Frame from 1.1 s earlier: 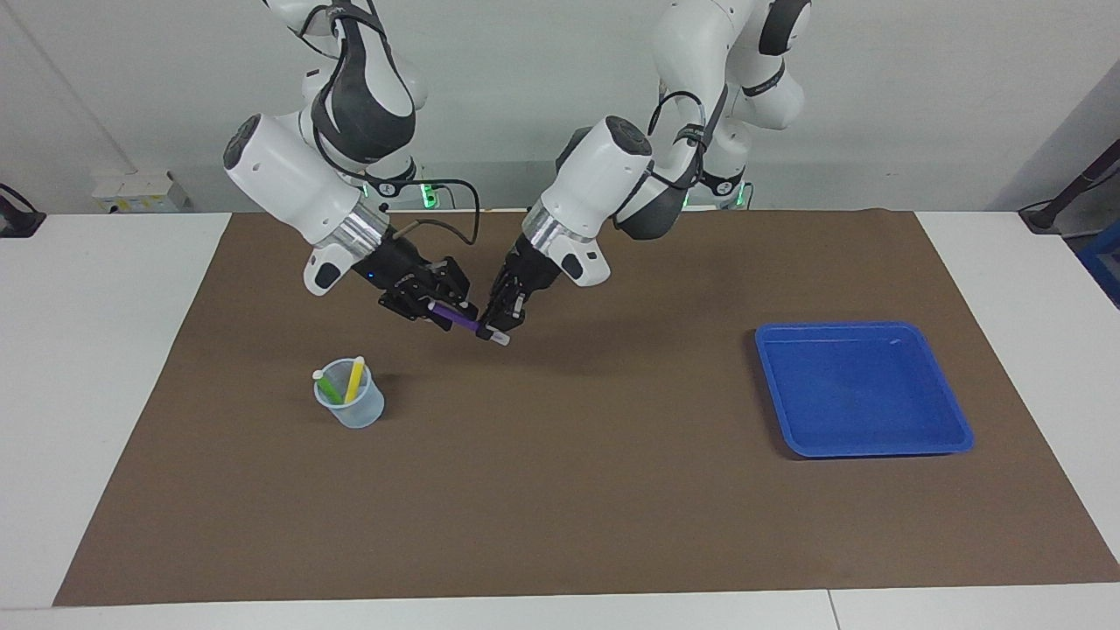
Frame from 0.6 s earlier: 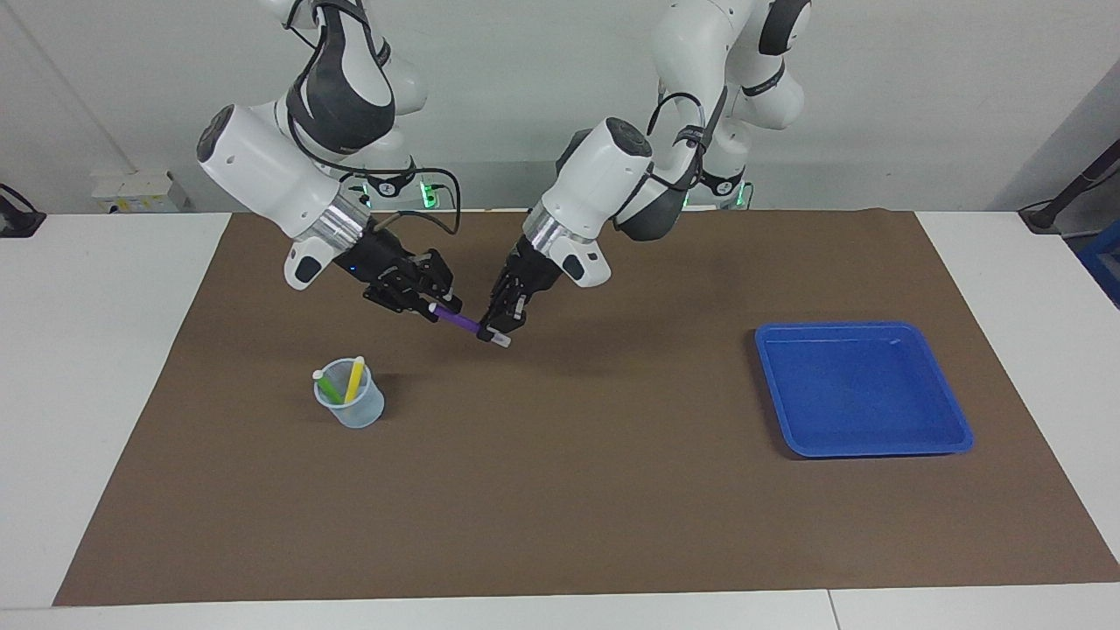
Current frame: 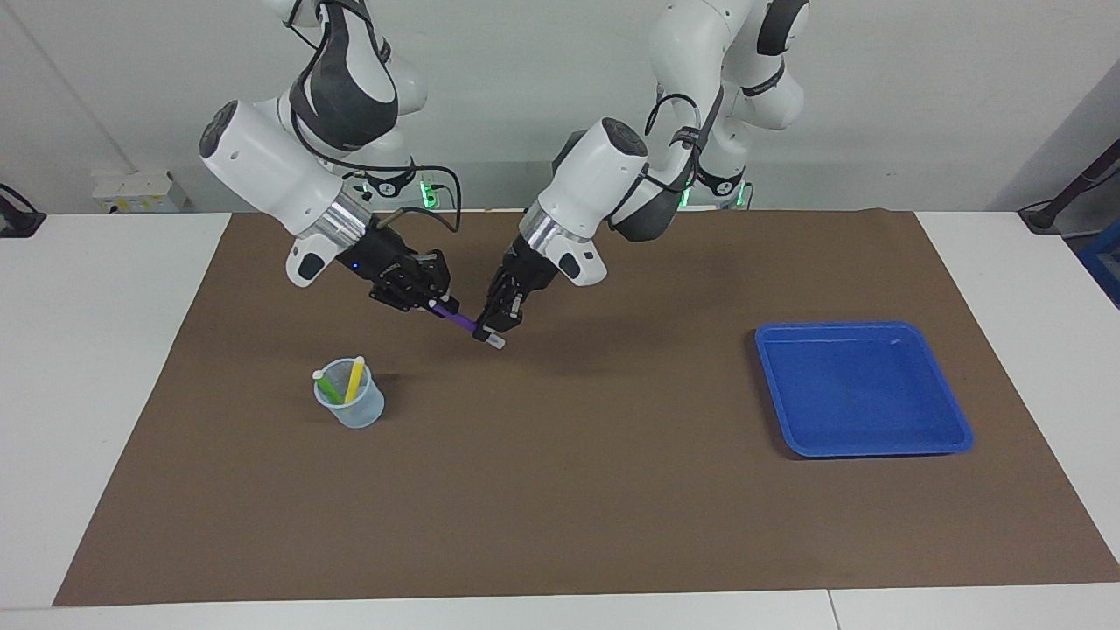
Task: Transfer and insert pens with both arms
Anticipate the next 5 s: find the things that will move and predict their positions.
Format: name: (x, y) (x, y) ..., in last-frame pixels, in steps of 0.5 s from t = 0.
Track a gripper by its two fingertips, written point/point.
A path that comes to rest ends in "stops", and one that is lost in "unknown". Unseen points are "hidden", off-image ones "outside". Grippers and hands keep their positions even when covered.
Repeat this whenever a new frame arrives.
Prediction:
purple pen: (467, 324) (460, 327) (413, 335) (370, 352) (347, 372) (342, 387) stops
robot's left gripper: (477, 340)/(477, 333) (486, 337)/(485, 313) (603, 358)/(582, 320) (766, 405)/(716, 366) (875, 415)/(821, 377) (843, 362)/(854, 330) (829, 306)/(875, 293) (827, 263)/(878, 259) stops
robot's right gripper: (445, 313)/(455, 309) (440, 315)/(450, 311) (395, 324)/(407, 320) (318, 331)/(331, 328) (314, 349)/(327, 347) (309, 368)/(333, 363) (253, 332)/(314, 324) (232, 261)/(296, 253) (245, 254)/(307, 248) stops

